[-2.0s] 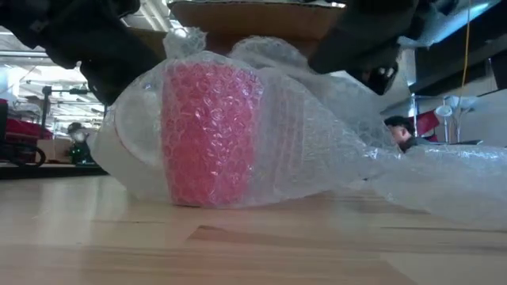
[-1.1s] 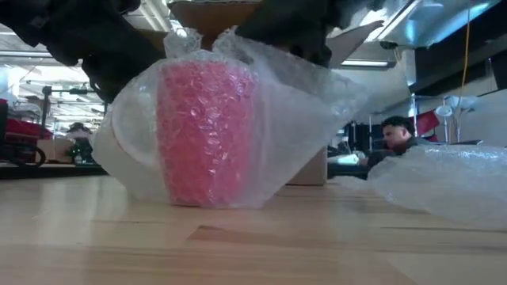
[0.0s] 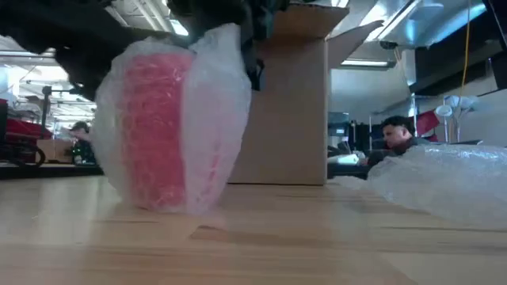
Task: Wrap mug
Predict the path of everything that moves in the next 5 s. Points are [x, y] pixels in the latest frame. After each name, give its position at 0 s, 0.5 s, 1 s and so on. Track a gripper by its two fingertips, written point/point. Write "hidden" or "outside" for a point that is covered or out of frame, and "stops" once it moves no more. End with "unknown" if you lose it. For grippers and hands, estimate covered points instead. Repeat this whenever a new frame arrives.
pink mug: [176, 131] [180, 131] [197, 133] [226, 135] [229, 136] [228, 136] [225, 136] [221, 134] [220, 130] stops
clear bubble wrap sheet: [174, 120] [178, 122] [196, 124] [227, 129] [234, 131] [235, 131] [234, 131] [234, 127] [234, 122] [240, 122] [246, 121]
left gripper: [176, 44]/[166, 49] [91, 67]/[96, 80] [143, 113]/[138, 119] [184, 106]/[177, 100] [181, 85]/[174, 66] [183, 73]/[175, 54] [173, 60]/[164, 42] [155, 49]/[146, 32] [165, 46]/[157, 35] [172, 39]/[166, 41] [180, 32]/[174, 46]
right gripper: [181, 65]/[189, 68] [185, 68]/[193, 70] [197, 73]/[205, 75] [223, 84]/[231, 85] [232, 91]/[240, 92] [231, 91]/[239, 93] [227, 90]/[236, 91] [222, 84]/[232, 86] [219, 75]/[229, 77] [217, 69]/[226, 71] [214, 63]/[223, 65]

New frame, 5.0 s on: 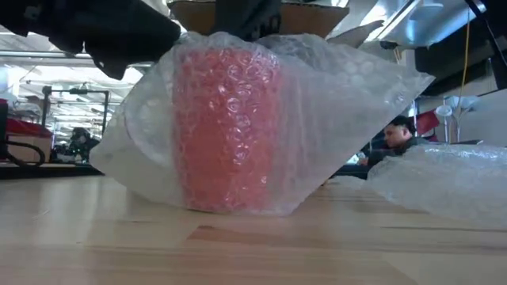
pink mug: [219, 129] [219, 129] [220, 129] [215, 129] [186, 127] [184, 127] [172, 131] [173, 131] [154, 122] [124, 118] [131, 117]
clear bubble wrap sheet: [246, 121] [247, 121] [248, 121] [241, 120] [213, 114] [204, 108] [149, 103] [151, 103] [141, 103] [104, 117] [107, 119]
left gripper: [180, 32]/[174, 46] [154, 13]/[163, 36] [119, 19]/[135, 44] [95, 59]/[107, 80] [99, 73]/[94, 81] [106, 98]/[101, 105] [103, 111]/[98, 116] [103, 111]/[98, 116] [103, 119]/[98, 123] stops
right gripper: [214, 63]/[223, 65] [216, 60]/[226, 62] [219, 69]/[229, 70] [204, 74]/[214, 76] [166, 67]/[177, 70] [172, 68]/[182, 70] [178, 71]/[189, 73] [178, 73]/[189, 74] [164, 66]/[174, 67] [147, 41]/[160, 44] [146, 28]/[168, 31]

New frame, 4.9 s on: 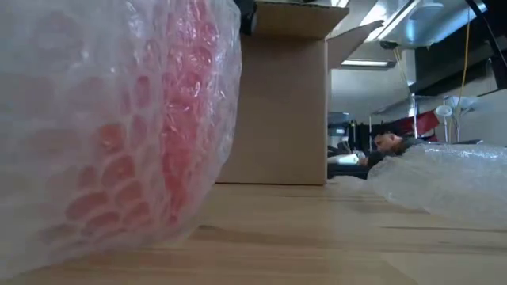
pink mug: [131, 117] [131, 117] [131, 117] [139, 117] [153, 75] [151, 12] hidden hidden hidden hidden hidden
clear bubble wrap sheet: [107, 119] [107, 119] [107, 119] [120, 112] [139, 65] [139, 8] hidden hidden hidden hidden hidden
left gripper: [103, 119]/[98, 123] [103, 119]/[98, 123] [103, 119]/[98, 123] [104, 119]/[100, 124] [105, 117]/[103, 125] [106, 115]/[106, 126] [106, 114]/[107, 126] [126, 123]/[126, 133] [153, 97]/[152, 108] [153, 91]/[154, 103] [150, 93]/[151, 108]
right gripper: [147, 32]/[166, 35] [144, 14]/[174, 18] [143, 4]/[178, 8] [169, 23]/[183, 25] [190, 28]/[202, 30] outside outside outside outside outside [263, 34]/[278, 34]

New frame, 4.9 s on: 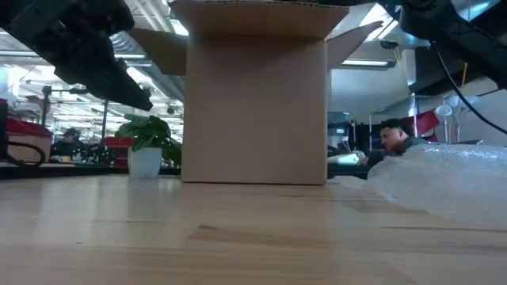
clear bubble wrap sheet: [448, 182] [448, 182] [448, 182] [448, 182] [448, 182] [448, 182] [448, 182] [448, 182] [444, 182] [338, 190] [282, 193]
left gripper: [150, 93]/[151, 108] [150, 93]/[151, 108] [150, 93]/[151, 108] [150, 89]/[149, 99] [144, 75]/[147, 86] [135, 55]/[143, 70] [130, 48]/[139, 61] [146, 48]/[153, 65] [153, 49]/[159, 66] [151, 46]/[160, 64] [144, 44]/[154, 63]
right gripper: [265, 36]/[276, 36] [253, 28]/[289, 28] outside outside outside outside outside outside [501, 154]/[505, 158] [306, 114]/[325, 100] [256, 108]/[278, 90]

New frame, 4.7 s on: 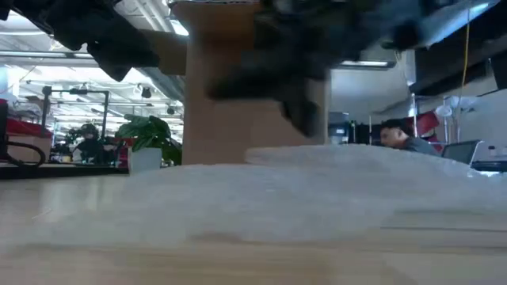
clear bubble wrap sheet: [285, 194] [280, 193] [275, 191] [269, 190] [293, 188] [293, 188] [293, 188] [293, 188] [285, 179] [270, 167] [265, 178]
left gripper: [150, 45]/[159, 63] [140, 44]/[150, 63] [130, 42]/[141, 64] [120, 41]/[132, 64] [119, 67]/[128, 82] [120, 103]/[137, 143] [125, 116]/[132, 152] [130, 128]/[127, 161] [119, 155]/[118, 178] [90, 182]/[101, 193] [89, 133]/[102, 146]
right gripper: [209, 93]/[234, 71] [288, 118]/[307, 103] [367, 143]/[381, 135] [445, 168]/[455, 166] [343, 147]/[351, 149] [345, 157]/[353, 158] [347, 156]/[355, 158] [348, 156]/[356, 157] [374, 167]/[382, 168] [429, 189]/[438, 190] [448, 187]/[459, 187]

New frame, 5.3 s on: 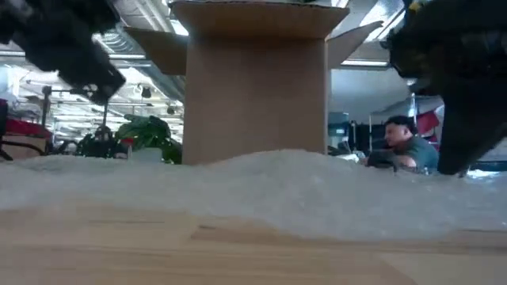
left gripper: [107, 59]/[123, 80] [108, 72]/[118, 92] [100, 82]/[104, 101] [77, 86]/[77, 104] [20, 85]/[16, 103] outside outside outside outside outside outside
right gripper: [439, 172]/[453, 173] outside outside outside [111, 0]/[131, 4] [77, 52]/[98, 74] [59, 37]/[82, 62] [55, 36]/[80, 60] [54, 32]/[80, 59] [159, 99]/[174, 116] [205, 104]/[218, 113]

